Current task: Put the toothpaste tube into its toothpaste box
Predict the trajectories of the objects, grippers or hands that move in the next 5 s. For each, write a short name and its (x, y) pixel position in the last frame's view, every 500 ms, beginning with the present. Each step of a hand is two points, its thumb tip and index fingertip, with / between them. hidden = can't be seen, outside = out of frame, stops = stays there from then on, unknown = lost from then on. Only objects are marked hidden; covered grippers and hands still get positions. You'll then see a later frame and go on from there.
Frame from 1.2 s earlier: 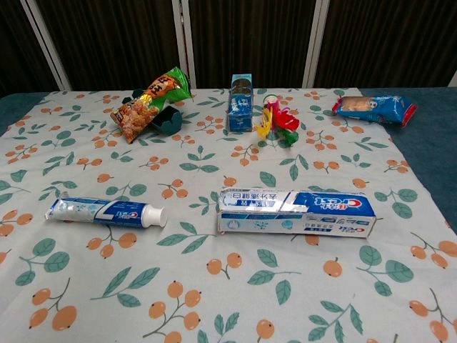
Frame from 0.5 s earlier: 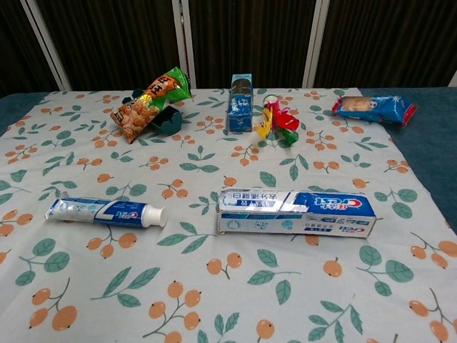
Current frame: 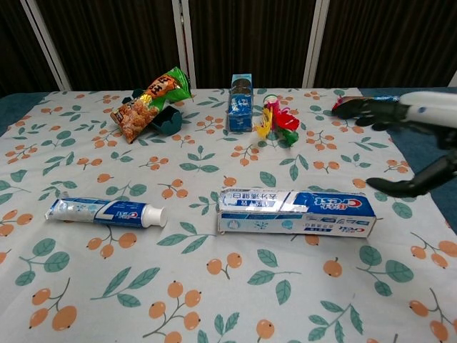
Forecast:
toothpaste tube: (106, 212) (106, 212) (106, 212) (106, 212) (106, 212) (107, 213) (107, 213) (127, 159) (166, 65) (198, 52) (222, 39)
toothpaste box: (296, 212) (296, 212) (297, 213) (306, 208) (335, 167) (354, 151) (370, 142) (382, 129) (377, 111) (375, 102) (373, 98)
left robot hand: outside outside outside outside (0, 186)/(3, 148) (33, 205)/(45, 170) (74, 229)/(98, 198) (103, 168)/(110, 147) (137, 71)/(145, 49) (166, 53)/(174, 30) (191, 39)/(196, 15)
right robot hand: (366, 182)/(333, 111) (286, 219)/(257, 160) (276, 222)/(258, 178) (280, 206)/(271, 180) (308, 162)/(297, 133) (326, 145)/(315, 116) (340, 138)/(329, 108) (354, 121)/(344, 90) (353, 102)/(345, 69) (354, 96)/(347, 61) (355, 91)/(346, 56)

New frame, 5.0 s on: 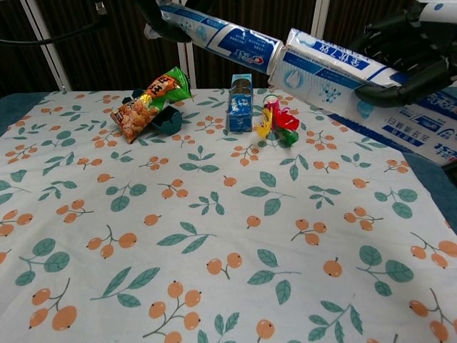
toothpaste tube: (222, 39) (256, 31) hidden hidden hidden hidden hidden hidden hidden hidden hidden
toothpaste box: (373, 98) (372, 91) (404, 62) (441, 38) hidden hidden hidden hidden hidden (398, 234) (381, 264)
left robot hand: (191, 39)/(196, 15) (225, 31)/(229, 8) outside outside outside outside outside outside outside outside outside
right robot hand: (355, 91)/(346, 56) (354, 81)/(347, 47) (386, 34)/(382, 17) outside outside outside outside outside outside (377, 217)/(370, 176) (357, 238)/(348, 174)

